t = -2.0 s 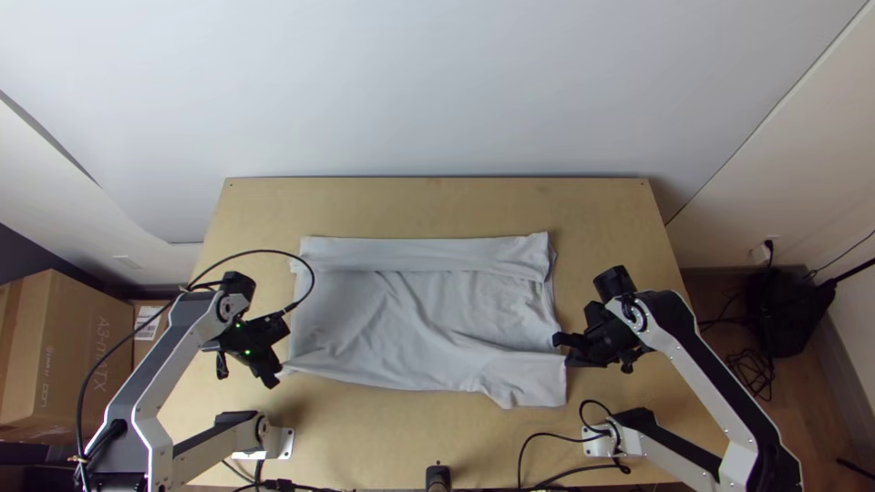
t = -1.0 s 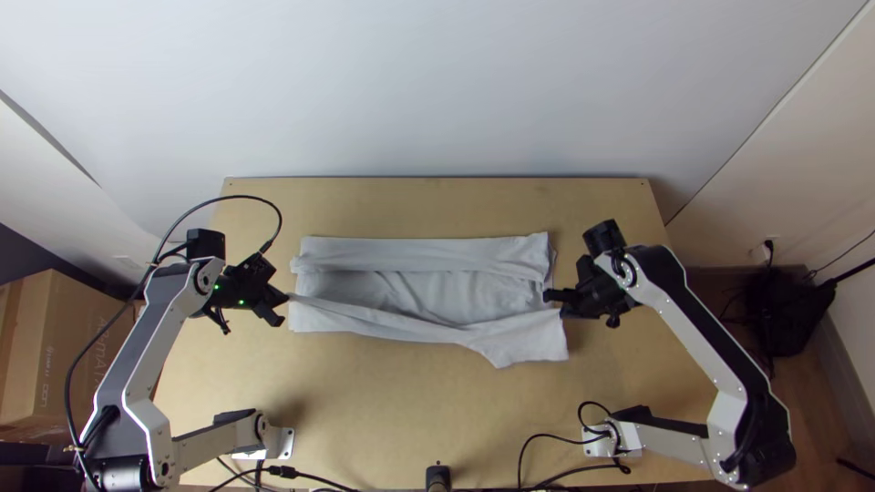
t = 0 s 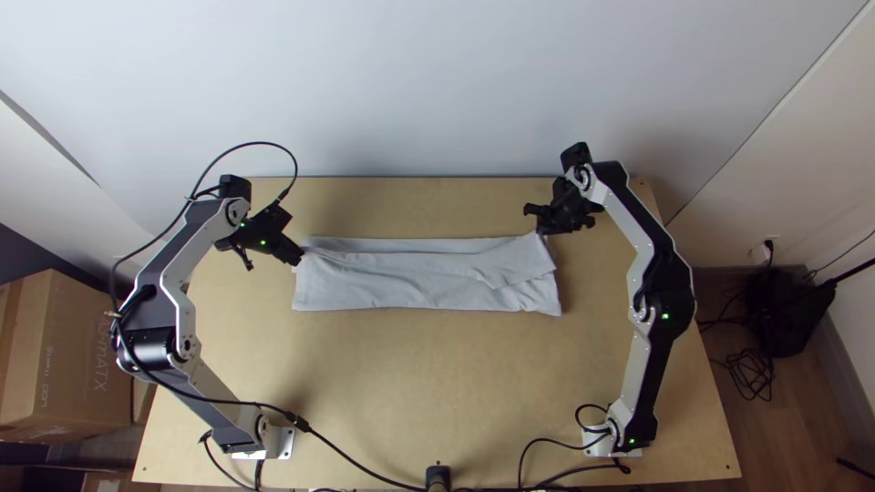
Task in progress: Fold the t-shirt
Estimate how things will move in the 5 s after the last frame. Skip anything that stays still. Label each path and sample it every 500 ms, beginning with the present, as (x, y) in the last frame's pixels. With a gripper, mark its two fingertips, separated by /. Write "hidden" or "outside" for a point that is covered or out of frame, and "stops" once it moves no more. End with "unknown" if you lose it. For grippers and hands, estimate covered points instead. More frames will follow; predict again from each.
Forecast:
light grey t-shirt: (429, 275) (429, 275) (429, 275) (429, 275) (433, 275) (362, 282) (363, 280) (363, 279) (370, 278) (380, 277) (379, 277)
robot's left gripper: (292, 242)/(314, 260) (266, 230)/(290, 235) (273, 259)/(289, 254) (304, 265)/(321, 264) (331, 262)/(352, 265) (250, 284)/(276, 282) (198, 263)/(236, 267) (274, 230)/(312, 244) (341, 242)/(375, 258) (404, 239)/(437, 257) (353, 196)/(396, 205)
robot's right gripper: (525, 227)/(557, 234) (551, 179)/(578, 200) (567, 152)/(570, 186) (568, 152)/(570, 186) (573, 154)/(574, 187) (569, 180)/(572, 210) (567, 193)/(582, 218) (575, 200)/(590, 223) (581, 213)/(596, 236) (572, 233)/(589, 254) (482, 269)/(515, 272)

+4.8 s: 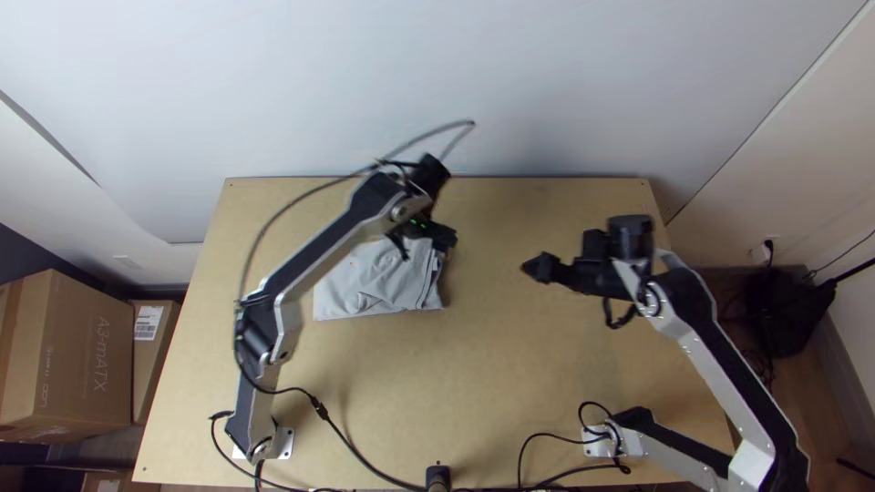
light grey t-shirt: (379, 277) (379, 277) (379, 277) (379, 277) (379, 276) (430, 262) (516, 238) (587, 223) (609, 223) stops
robot's left gripper: (409, 228)/(445, 244) (271, 183)/(319, 185) (207, 206)/(258, 201) (192, 206)/(243, 201) (184, 207)/(236, 203) (169, 209)/(222, 203) (167, 209)/(220, 203) (171, 199)/(223, 194) (171, 173)/(224, 168) (87, 151)/(154, 143) (113, 258)/(177, 250)
robot's right gripper: (520, 264)/(551, 273) (441, 262)/(471, 270) (403, 307)/(436, 312) (416, 290)/(449, 296) (406, 265)/(434, 272) (402, 268)/(428, 274) (523, 226)/(543, 244) (639, 217)/(650, 243) (707, 174)/(736, 194) (863, 98)/outside (799, 228)/outside

